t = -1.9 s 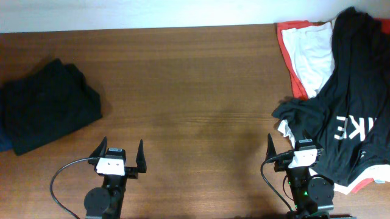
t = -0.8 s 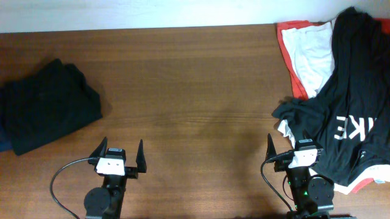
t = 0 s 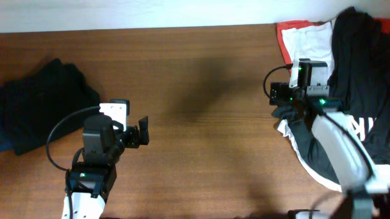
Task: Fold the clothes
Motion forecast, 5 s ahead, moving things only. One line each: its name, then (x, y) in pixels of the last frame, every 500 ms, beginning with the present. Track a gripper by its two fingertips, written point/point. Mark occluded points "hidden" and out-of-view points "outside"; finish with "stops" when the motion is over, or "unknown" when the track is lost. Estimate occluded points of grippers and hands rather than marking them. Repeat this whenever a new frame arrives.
black Nike T-shirt: (349, 106) (349, 106) (327, 108) (305, 109) (292, 111) (271, 106) (223, 102) (199, 103) (191, 103) stops
robot's left gripper: (112, 115)/(144, 116) (112, 115)/(144, 116) (112, 115)/(144, 116) (112, 116)/(144, 117) (157, 119)/(182, 123) (211, 126)/(211, 126) (141, 122)/(161, 112) (200, 155)/(200, 155) (110, 149)/(134, 132) (146, 152)/(168, 140) (154, 146)/(164, 142)
robot's right gripper: (275, 90)/(302, 90) (289, 105)/(291, 105) (343, 75)/(343, 75) (198, 93)/(198, 93) (283, 88)/(317, 95) (295, 91)/(329, 101) (295, 93)/(329, 103) stops

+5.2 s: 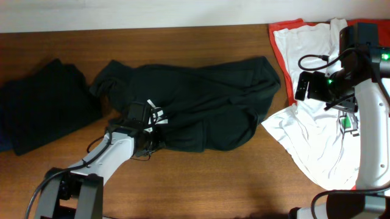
black Nike T-shirt: (189, 103) (189, 103) (186, 108) (178, 116) (173, 110) (155, 83) (150, 46) (146, 9) (169, 57) (189, 102) (191, 106)
robot's left gripper: (154, 146)/(164, 142) (154, 146)/(164, 143) (127, 168)/(127, 168) (96, 157)/(96, 157) (96, 155)/(96, 155) (37, 67)/(37, 67) (27, 12)/(27, 12) outside (111, 103)/(111, 103) (79, 135)/(79, 135) (90, 123)/(90, 123)
robot's right gripper: (296, 95)/(330, 104) (296, 95)/(330, 104) (296, 95)/(330, 104) (220, 109)/(245, 105) (229, 119)/(229, 119) (307, 55)/(308, 55) (309, 10)/(309, 10) outside (295, 107)/(295, 107) (300, 144)/(301, 144) (286, 108)/(287, 108)

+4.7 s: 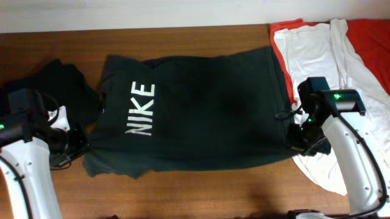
black Nike T-shirt: (190, 114) (191, 100) (191, 99) (193, 98) (194, 97) stops
stack of folded dark clothes: (48, 106) (48, 106) (48, 106) (48, 106) (48, 106) (48, 106) (48, 106) (48, 106) (48, 106) (46, 106) (37, 104)
robot's left gripper: (86, 147)/(86, 147) (97, 110)/(97, 110) (102, 99)/(102, 99) (113, 114)/(113, 114) (110, 96)/(122, 79) (139, 124)/(141, 124) (139, 108)/(154, 109) (143, 127)/(146, 127) (113, 100)/(141, 98) (72, 118)/(91, 107) (103, 110)/(125, 105)
robot's right gripper: (297, 150)/(298, 150) (280, 102)/(281, 102) (275, 107)/(284, 109) (277, 121)/(284, 123) (279, 121)/(286, 123) (279, 121)/(287, 123) (279, 122)/(287, 123) (279, 122)/(287, 123) (279, 122)/(287, 124) (280, 126)/(288, 128) (280, 129)/(291, 131)

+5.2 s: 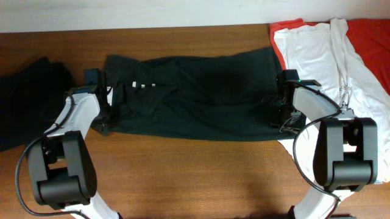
black Nike T-shirt: (196, 97) (196, 97) (196, 97) (196, 97) (194, 100) (194, 101) (192, 109) (192, 111) (192, 114) (194, 120) (194, 121)
white T-shirt: (333, 108) (333, 108) (333, 108) (333, 108) (333, 108) (333, 108) (333, 108) (338, 111) (342, 113) stops
robot's left gripper: (101, 121)/(112, 120) (67, 120)/(88, 116) (87, 140)/(104, 131) (84, 138)/(94, 133) (49, 127)/(62, 121) (98, 114)/(108, 111) (97, 152)/(110, 147) (94, 140)/(109, 132) (94, 140)/(109, 133) (94, 155)/(110, 148) (95, 65)/(113, 61)
robot's right gripper: (280, 129)/(291, 131) (284, 131)/(295, 134) (285, 133)/(296, 136) (285, 133)/(296, 136) (284, 134)/(296, 137) (284, 136)/(297, 139) (278, 150)/(295, 154) (291, 108)/(292, 108) (290, 103)/(295, 105) (289, 156)/(289, 156) (291, 116)/(304, 120)

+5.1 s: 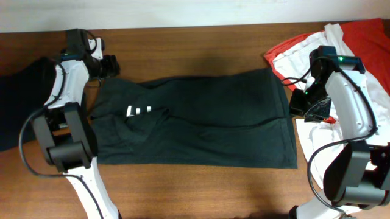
black Nike T-shirt: (194, 121) (194, 121) (195, 122) (195, 119) (193, 126) (190, 134) (189, 137) (189, 139) stops
robot's left gripper: (101, 70)/(118, 65) (108, 77)/(108, 77) (108, 95)/(108, 95) (108, 95)/(108, 95) (108, 96)/(108, 96) (100, 112)/(100, 112) (87, 147)/(87, 147) (127, 108)/(136, 106) (154, 117)/(154, 117) (179, 155)/(179, 155) (164, 128)/(175, 127)
robot's right gripper: (291, 117)/(304, 121) (291, 116)/(304, 120) (265, 83)/(276, 85) (276, 65)/(286, 69) (269, 69)/(269, 69) (294, 106)/(294, 107) (296, 135)/(302, 136) (292, 134)/(304, 136) stops

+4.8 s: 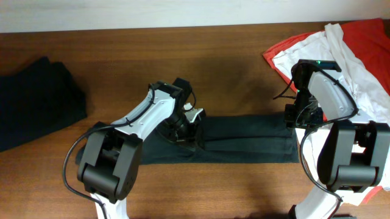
robot's left gripper: (196, 148)/(206, 147) (135, 138)/(143, 136) (122, 146)/(128, 144) (170, 155)/(180, 157) (181, 169)/(182, 169) (185, 133)/(185, 133) (176, 167)/(185, 170) (178, 168)/(178, 168) (188, 134)/(188, 134) (144, 121)/(158, 120) (102, 140)/(115, 133)

